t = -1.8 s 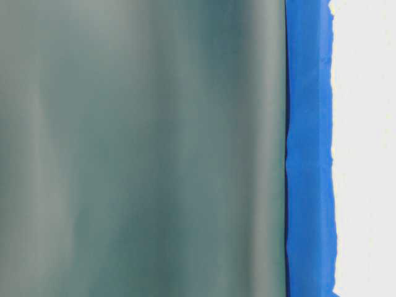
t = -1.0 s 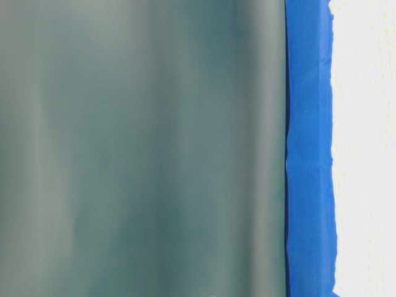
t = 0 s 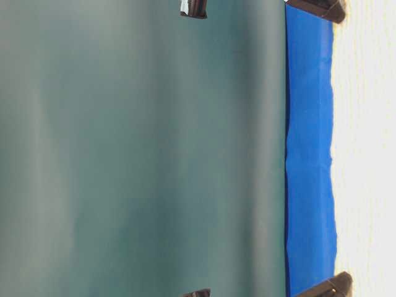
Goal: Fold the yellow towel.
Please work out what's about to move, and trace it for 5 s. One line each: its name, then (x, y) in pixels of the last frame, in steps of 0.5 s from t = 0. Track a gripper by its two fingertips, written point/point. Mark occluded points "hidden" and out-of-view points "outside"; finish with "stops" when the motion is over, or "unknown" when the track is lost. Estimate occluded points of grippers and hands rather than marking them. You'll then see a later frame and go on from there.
yellow striped towel: (365, 147) (362, 147) (346, 147) (345, 148) (355, 144) (369, 142) (381, 136) (389, 134) stops
left gripper: (351, 278)/(346, 273) (346, 280)/(343, 275) (317, 278)/(314, 274) (316, 285)/(312, 280) outside outside outside outside outside outside outside
right gripper: (344, 18)/(339, 22) (337, 14)/(333, 18) (304, 10)/(299, 14) (310, 2)/(305, 6) outside outside outside outside outside outside outside

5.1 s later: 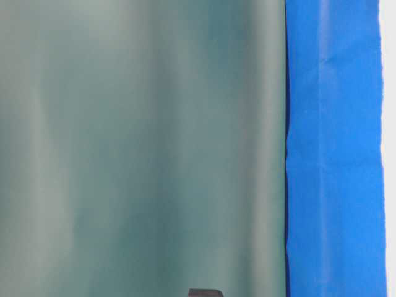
yellow striped towel: (389, 136) (388, 140) (360, 147) (344, 151) (336, 140) (317, 116) (317, 101) (324, 89) (330, 78) (339, 101) (350, 133)
left gripper: outside outside outside (276, 294)/(272, 290) (266, 241)/(261, 235) (267, 160)/(260, 154) (284, 113)/(277, 107) (304, 75)/(297, 69) (325, 37)/(317, 31) (359, 79)/(354, 73) (395, 141)/(395, 135)
right gripper: outside outside outside outside (256, 48)/(252, 52) (241, 75)/(237, 80) (238, 92)/(234, 97) (239, 105)/(235, 109) (240, 118)/(236, 122) (249, 135)/(245, 139) (259, 154)/(256, 157)

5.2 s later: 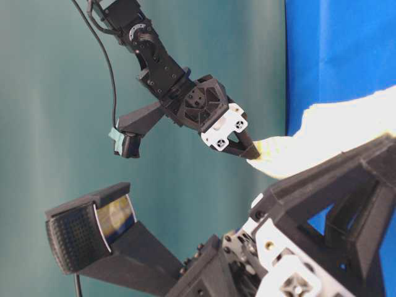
yellow striped towel: (350, 148) (351, 161) (351, 161) (351, 161) (351, 161) (351, 161) (351, 161) (351, 161) (348, 161) (343, 160) (337, 160)
left gripper: (395, 144)/(391, 135) (395, 244)/(387, 215) (316, 260)/(295, 244) (270, 241)/(262, 234) (271, 222)/(264, 217) (293, 205)/(286, 201) (308, 202)/(302, 199) (312, 200)/(308, 197) (303, 198)/(300, 195) (287, 199)/(284, 196) (283, 205)/(279, 202)
right gripper: (260, 155)/(255, 158) (277, 148)/(270, 153) (264, 113)/(257, 118) (261, 86)/(254, 91) (266, 97)/(259, 102) (298, 116)/(291, 120) (314, 119)/(308, 123) (316, 118)/(312, 122) (308, 118)/(305, 122) (295, 119)/(291, 122) (287, 114)/(283, 118)

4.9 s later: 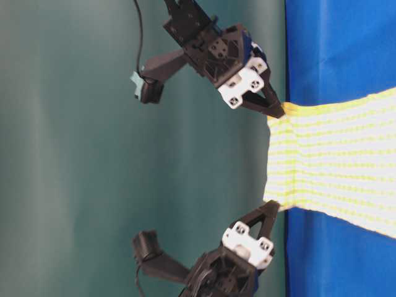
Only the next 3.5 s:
yellow striped towel: (335, 160) (344, 160) (362, 159) (371, 161) (375, 163) stops
left gripper: (279, 205)/(275, 202) (296, 207)/(292, 204) (346, 226)/(341, 221) (379, 243)/(375, 238) (395, 259)/(395, 253) (387, 275)/(384, 259) (343, 291)/(324, 264) outside
right gripper: (284, 114)/(280, 118) (299, 115)/(295, 119) (341, 106)/(336, 112) (373, 97)/(366, 104) (394, 87)/(387, 94) (387, 78)/(379, 87) (321, 59)/(295, 74) (206, 6)/(196, 12)

